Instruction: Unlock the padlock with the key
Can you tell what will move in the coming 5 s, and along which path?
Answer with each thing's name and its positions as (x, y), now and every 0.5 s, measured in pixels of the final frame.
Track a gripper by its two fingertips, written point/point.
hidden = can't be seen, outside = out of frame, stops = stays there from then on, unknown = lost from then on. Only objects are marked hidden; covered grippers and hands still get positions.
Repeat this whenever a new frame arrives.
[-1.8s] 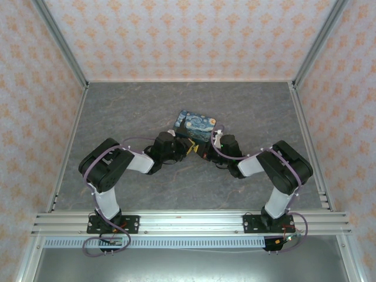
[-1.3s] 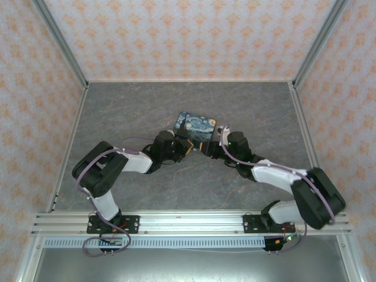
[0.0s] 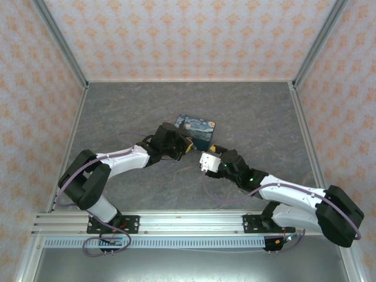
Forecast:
small teal padlock: (192, 145) (193, 146) (193, 146) (193, 146) (192, 146) (191, 147) (192, 148) (193, 150) stops
small silver key: (195, 148) (197, 149) hidden hidden hidden hidden (194, 153) (195, 155) (197, 156) (196, 157) (194, 157)
robot's left gripper: (191, 145)/(191, 144) (193, 147)/(193, 146) (193, 147)/(193, 147) (193, 148)/(193, 147) (193, 148)/(193, 147) (191, 148)/(191, 147) (191, 152)/(191, 151) (188, 158)/(195, 147) (169, 146)/(178, 134) (160, 146)/(170, 134) (166, 140)/(179, 130)
robot's right gripper: (206, 164)/(211, 149) (200, 161)/(205, 151) (197, 155)/(200, 148) (197, 151)/(197, 150) (197, 150)/(197, 150) (195, 150)/(195, 150) (195, 154)/(195, 154) (195, 157)/(195, 157) (197, 158)/(197, 158) (200, 156)/(203, 157) (199, 147)/(209, 149)

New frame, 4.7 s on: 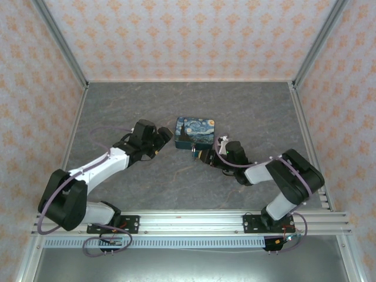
small teal padlock: (196, 153) (196, 151) (196, 149) (195, 149) (195, 149) (194, 149) (193, 150) (193, 149) (193, 149) (196, 146) (201, 144)
small silver key: (195, 158) (194, 156) (193, 154) (193, 154) (193, 154) (192, 154) (190, 154) (189, 153) (189, 153) (194, 150) (199, 148)
robot's left gripper: (159, 147)/(170, 135) (170, 138)/(183, 129) (171, 143)/(183, 135) stops
robot's right gripper: (200, 154)/(205, 156) (197, 146)/(207, 148) (198, 136)/(207, 139) (202, 142)/(210, 143) (194, 144)/(202, 145) (191, 145)/(197, 146) (193, 146)/(196, 146) (194, 147)/(195, 147) (195, 146)/(195, 146) (198, 145)/(198, 145) (202, 141)/(202, 141)

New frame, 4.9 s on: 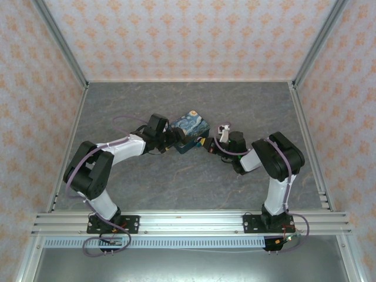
small teal padlock: (199, 143) (206, 147) (214, 150) (219, 156) (223, 165) (226, 175) stops
small silver key: (197, 147) (205, 151) (212, 154) (218, 160) (221, 170) (225, 179) (227, 184) stops
robot's left gripper: (171, 145)/(183, 137) (169, 147)/(182, 138) (159, 136)/(174, 128) (140, 129)/(158, 126) (135, 128)/(154, 125) (134, 129)/(153, 126) (132, 129)/(152, 126) (132, 129)/(151, 126) (129, 129)/(149, 126) (109, 126)/(133, 122) (105, 126)/(131, 123)
robot's right gripper: (202, 141)/(202, 141) (203, 140)/(203, 140) (212, 145)/(213, 145) (225, 154)/(225, 154) (230, 171)/(230, 171) (230, 176)/(230, 176) (229, 174)/(229, 174) (227, 173)/(228, 173) (228, 157)/(234, 158) (242, 140)/(257, 139) (247, 140)/(270, 139)

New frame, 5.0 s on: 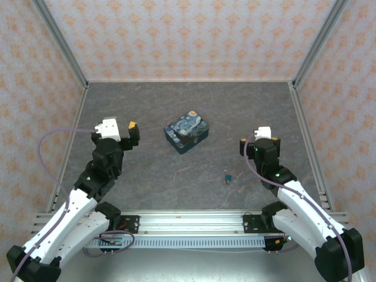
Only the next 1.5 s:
robot's left gripper: (105, 126)/(131, 123) (100, 137)/(123, 131) (102, 137)/(124, 132) (109, 131)/(130, 127)
robot's right gripper: (247, 140)/(270, 139) (255, 138)/(276, 142) (253, 134)/(272, 138) (253, 127)/(272, 131)

